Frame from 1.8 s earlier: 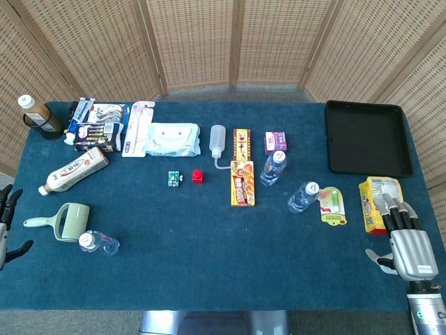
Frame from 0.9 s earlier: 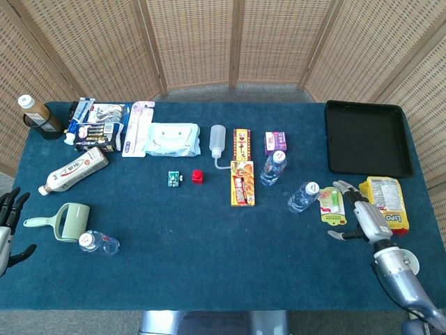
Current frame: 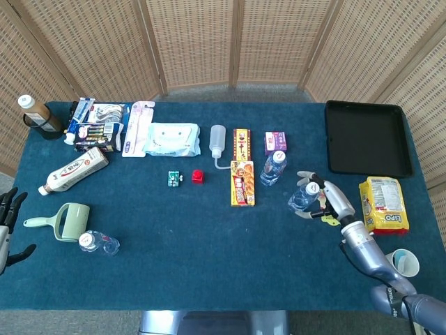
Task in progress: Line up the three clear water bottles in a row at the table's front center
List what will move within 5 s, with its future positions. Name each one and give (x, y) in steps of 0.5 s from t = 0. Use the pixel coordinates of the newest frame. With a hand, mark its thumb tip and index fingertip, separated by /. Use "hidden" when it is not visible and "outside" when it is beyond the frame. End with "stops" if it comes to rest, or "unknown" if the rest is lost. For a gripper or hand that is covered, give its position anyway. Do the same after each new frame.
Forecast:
clear water bottle with white cap: (303, 198) (297, 210) (275, 223) (235, 229) (213, 229) (211, 235) (214, 239) stops
right robot hand: (296, 213)/(298, 174) (290, 222)/(288, 195) (266, 235)/(263, 215) (223, 244)/(221, 226) (202, 244)/(200, 226) (203, 250)/(190, 216) (210, 254)/(191, 209) (231, 245)/(214, 193) (280, 204)/(281, 151) (296, 180)/(306, 135) (279, 179)/(285, 139)

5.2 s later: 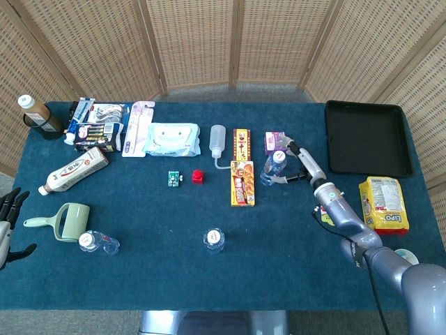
clear water bottle with white cap: (273, 168) (272, 172) (276, 184) (299, 215) (293, 235) (274, 239) (260, 239) (256, 237) (256, 242) stops
left robot hand: (36, 245)/(29, 193) (37, 245)/(30, 192) (40, 247)/(34, 194) (42, 251)/(39, 199) stops
right robot hand: (272, 178)/(276, 140) (264, 178)/(267, 160) (270, 191)/(270, 173) (292, 226)/(291, 204) (287, 246)/(284, 225) (268, 252)/(265, 230) (254, 253)/(251, 231) (250, 250)/(247, 229) (252, 253)/(242, 230) (251, 253)/(242, 230) (251, 256)/(237, 223)

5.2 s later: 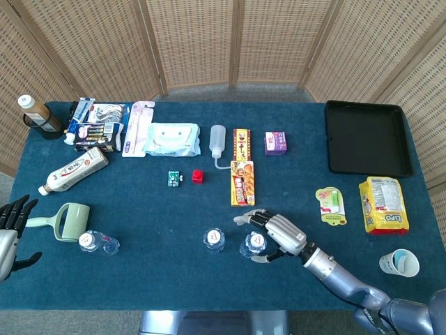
clear water bottle with white cap: (99, 243) (99, 243) (99, 243) (99, 243) (99, 243) (100, 242) (104, 238) (109, 234) (117, 231) (130, 225) (161, 227)
left robot hand: (41, 253)/(38, 200) (41, 253)/(38, 200) (40, 253)/(37, 200) (60, 254)/(64, 201) (81, 258)/(91, 206) (90, 255)/(99, 208) (100, 249)/(110, 218) (105, 245)/(115, 220) (115, 241)/(123, 220) (128, 234)/(137, 214) (159, 236)/(168, 217)
right robot hand: (252, 258)/(235, 220) (255, 263)/(236, 216) (279, 256)/(263, 204) (325, 234)/(320, 181) (353, 243)/(353, 192) (357, 248)/(357, 199) (358, 250)/(359, 202) (358, 250)/(359, 202) (358, 251)/(358, 202) (356, 250)/(357, 202) (362, 247)/(365, 199)

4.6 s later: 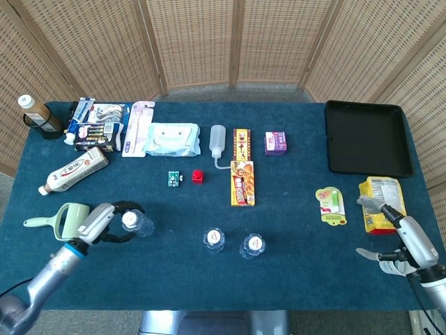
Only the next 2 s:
clear water bottle with white cap: (138, 223) (167, 228) (175, 230) (180, 233) (178, 234)
left robot hand: (135, 233)/(144, 212) (164, 237)/(174, 218) (172, 240)/(183, 220) (176, 242)/(186, 221) (174, 244)/(187, 216)
right robot hand: (356, 249)/(358, 201) (364, 246)/(367, 199) (370, 243)/(378, 195) stops

